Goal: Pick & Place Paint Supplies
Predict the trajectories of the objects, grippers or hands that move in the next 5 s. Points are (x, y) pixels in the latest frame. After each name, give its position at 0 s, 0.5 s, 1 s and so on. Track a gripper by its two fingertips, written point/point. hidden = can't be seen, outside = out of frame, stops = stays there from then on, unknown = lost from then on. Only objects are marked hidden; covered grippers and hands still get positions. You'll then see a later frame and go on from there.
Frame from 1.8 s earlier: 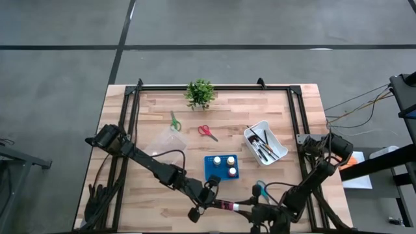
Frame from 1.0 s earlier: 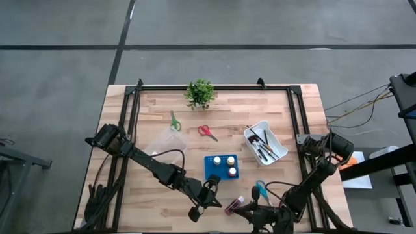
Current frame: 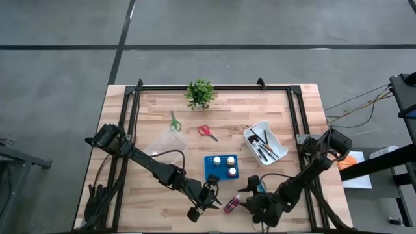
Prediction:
pink paint bottle with white cap: (232, 204) (230, 204) (230, 205) (231, 207) (231, 208) (227, 206) (224, 205) (222, 202) (221, 195) (215, 190) (211, 194)
robot's left gripper: (221, 205)/(219, 209) (221, 205)/(219, 209) (221, 206)/(218, 210) (220, 206)/(218, 209) (218, 210)/(216, 213) (219, 209)/(217, 213) (221, 202)/(214, 217) (221, 200)/(217, 209) (219, 192)/(218, 199) (211, 189)/(210, 197) (203, 192)/(199, 199)
robot's right gripper: (240, 204)/(238, 192) (240, 205)/(238, 193) (236, 205)/(232, 194) (238, 207)/(236, 201) (237, 208)/(235, 204) (232, 207)/(231, 202) (230, 204)/(229, 199) (228, 203)/(227, 198) (227, 200)/(227, 187) (226, 203)/(229, 188) (215, 203)/(219, 192)

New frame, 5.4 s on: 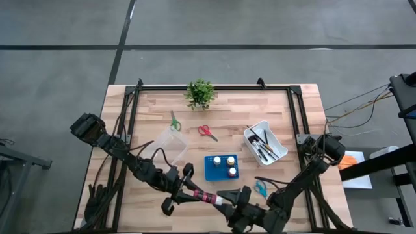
pink paint bottle with white cap: (208, 198) (207, 198) (208, 198) (211, 188) (215, 177) (218, 167) hidden hidden hidden hidden (222, 169)
robot's left gripper: (202, 194)/(199, 201) (203, 195)/(199, 201) (204, 191)/(199, 205) (180, 147)/(185, 163) (177, 150)/(180, 159) (177, 151)/(179, 158) stops
robot's right gripper: (213, 204)/(217, 193) (214, 203)/(215, 199) (215, 202)/(216, 200) (225, 191)/(227, 187) (218, 180)/(218, 174) (221, 177)/(220, 172) (223, 174)/(222, 169) (222, 174)/(222, 169) (223, 175)/(222, 170) (221, 176)/(221, 166) (210, 196)/(210, 195)

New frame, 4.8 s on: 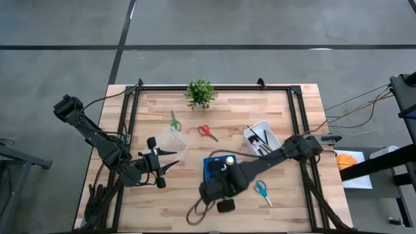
robot's left gripper: (178, 153)/(180, 160) (178, 154)/(180, 161) (178, 154)/(180, 161) (178, 154)/(180, 162) (178, 155)/(179, 163) (185, 152)/(186, 160) (189, 152)/(190, 160) stops
robot's right gripper: (216, 187)/(215, 181) (208, 194)/(208, 194) (209, 188)/(209, 188) (207, 182)/(207, 182) (212, 192)/(212, 191) (237, 207)/(237, 207) (254, 192)/(257, 187) (258, 196)/(260, 191) (264, 187)/(265, 185) stops

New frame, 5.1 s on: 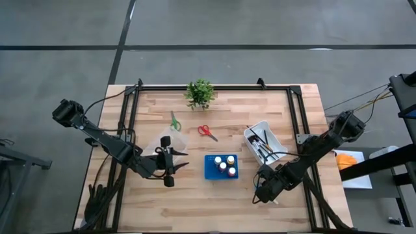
blue scissors: (265, 191) hidden hidden (200, 172) (186, 168) (172, 158) (170, 149) (168, 150) stops
robot's left gripper: (189, 155)/(189, 163) (188, 155)/(189, 163) (188, 155)/(189, 163) (179, 143)/(181, 150) (171, 134)/(174, 141) (165, 133)/(168, 139) stops
robot's right gripper: (265, 188)/(267, 187) (265, 190)/(265, 190) (252, 190)/(252, 190) (214, 178)/(214, 178) (186, 163)/(186, 163) (166, 155)/(166, 155) (170, 145)/(170, 145) (173, 144)/(173, 141) (189, 137)/(190, 129) (207, 119)/(212, 114) (205, 130)/(208, 125)

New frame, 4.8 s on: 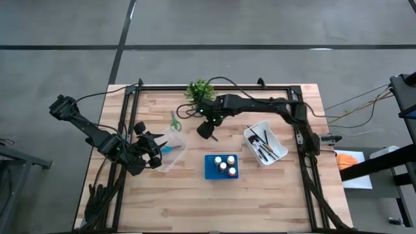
robot's right gripper: (206, 128)/(211, 123) (202, 134)/(202, 131) (203, 138)/(203, 136) (201, 138)/(201, 134) (204, 138)/(204, 132) (204, 141)/(204, 134) (206, 141)/(206, 137) (205, 139)/(205, 139) (200, 140)/(200, 140) (177, 147)/(177, 147) (168, 148)/(168, 148)

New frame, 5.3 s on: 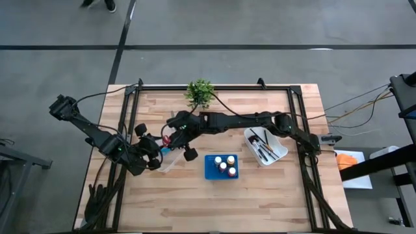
robot's left gripper: (164, 137)/(167, 144) (164, 137)/(167, 143) (165, 137)/(167, 144) (164, 137)/(167, 144) (168, 127)/(172, 133) (183, 104)/(186, 109) (179, 115)/(184, 118) (179, 120)/(184, 122) (181, 124)/(184, 125) (179, 128)/(182, 130) (181, 130)/(181, 130)
robot's right gripper: (168, 147)/(168, 147) (168, 146)/(168, 146) (173, 144)/(171, 139) (182, 148)/(180, 140) (208, 145)/(208, 136) (237, 141)/(239, 133) (246, 144)/(248, 136) (247, 149)/(248, 140) stops

